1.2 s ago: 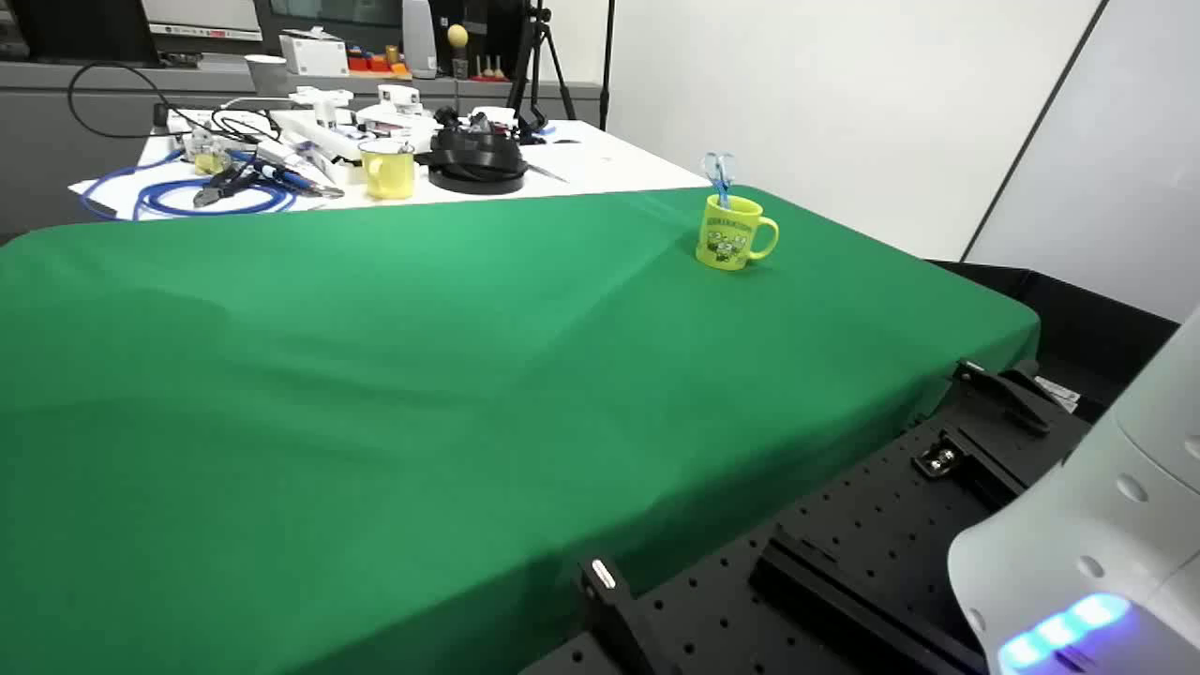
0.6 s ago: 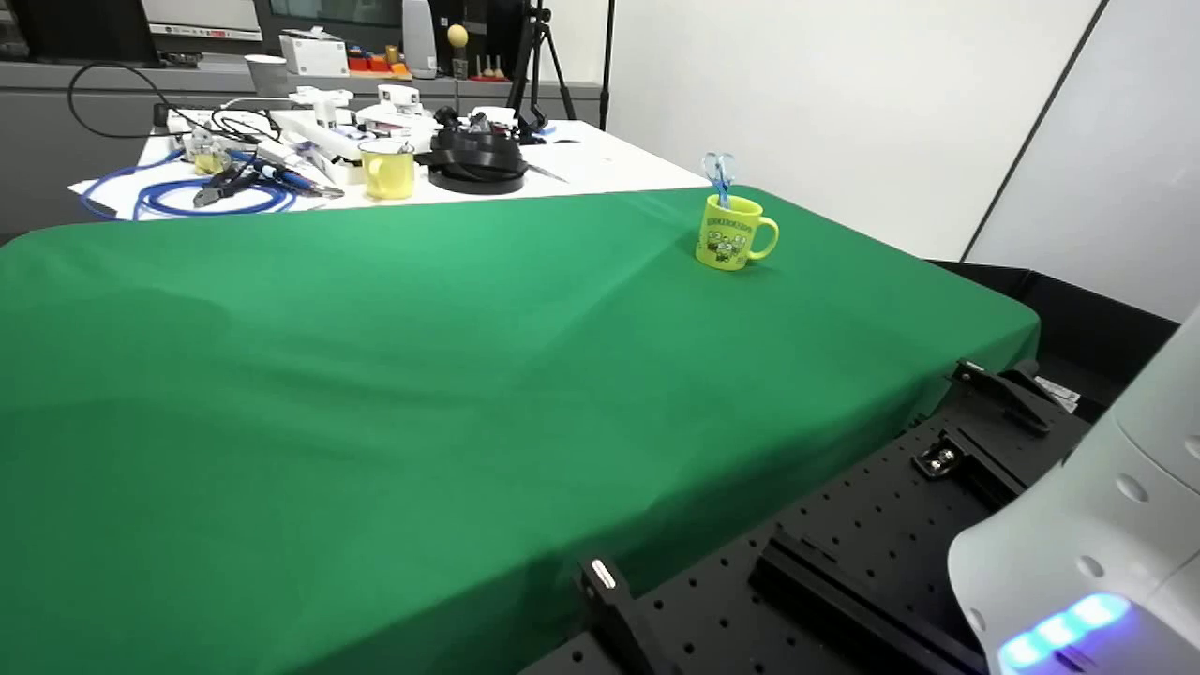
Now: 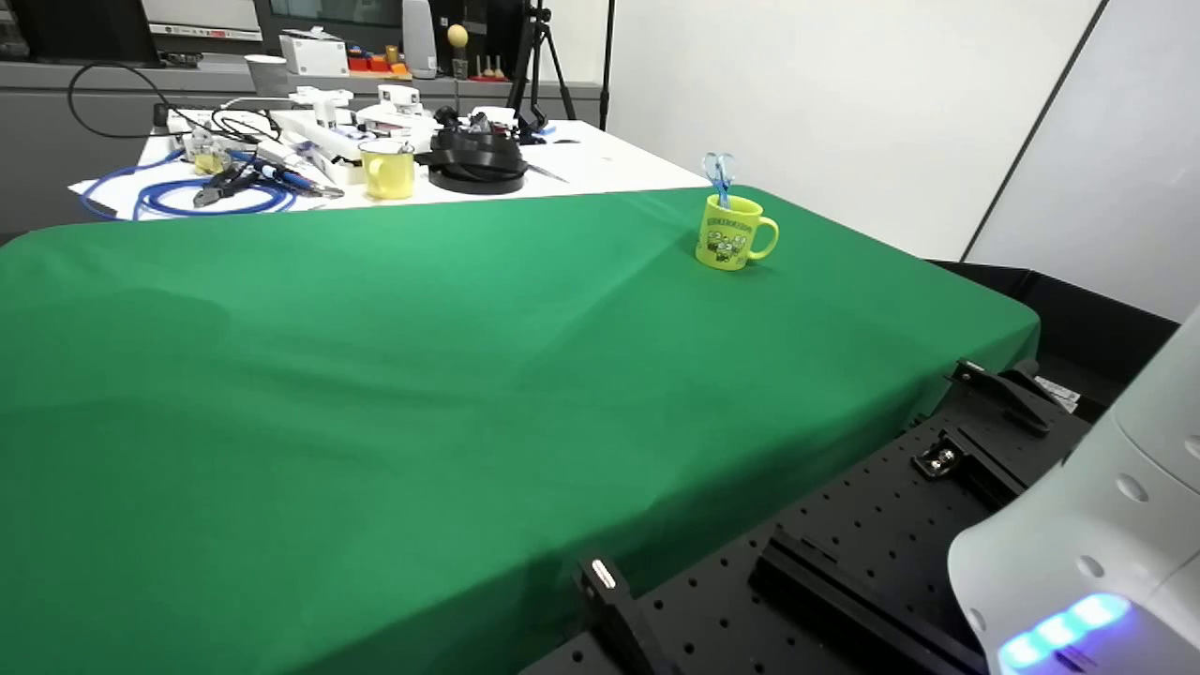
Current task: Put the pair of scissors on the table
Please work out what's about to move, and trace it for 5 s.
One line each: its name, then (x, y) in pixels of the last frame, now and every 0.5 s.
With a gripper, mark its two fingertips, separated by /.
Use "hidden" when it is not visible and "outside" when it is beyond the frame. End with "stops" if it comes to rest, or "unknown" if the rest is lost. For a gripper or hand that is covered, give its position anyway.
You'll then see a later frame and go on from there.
gripper: outside outside outside outside outside (794, 8)/outside (784, 21)/(728, 12) (783, 20)/(728, 11) (737, 47)/(692, 43) (724, 100)/(691, 102) (776, 115)/(737, 127)

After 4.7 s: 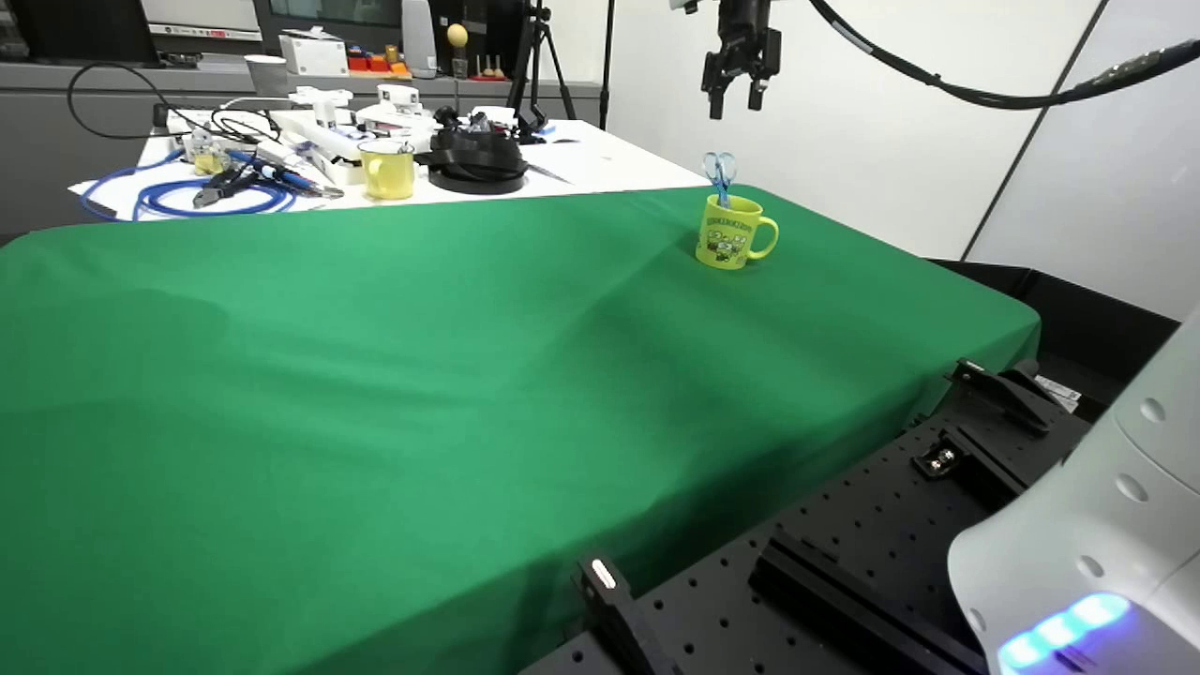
blue scissors: (724, 206) (724, 206) (724, 206) (724, 206) (724, 206) (724, 207) (722, 200) (711, 145) (692, 116) (684, 152) (688, 208)
gripper: (752, 111)/(716, 119) (777, 122)/(738, 133) (762, 136)/(723, 146) (757, 144)/(718, 153) (751, 153)/(714, 162) (733, 168)/(716, 172) (726, 163)/(721, 165) (716, 109)/(710, 110) (693, 59)/(686, 61) (677, 109)/(670, 112) (680, 180)/(674, 184)

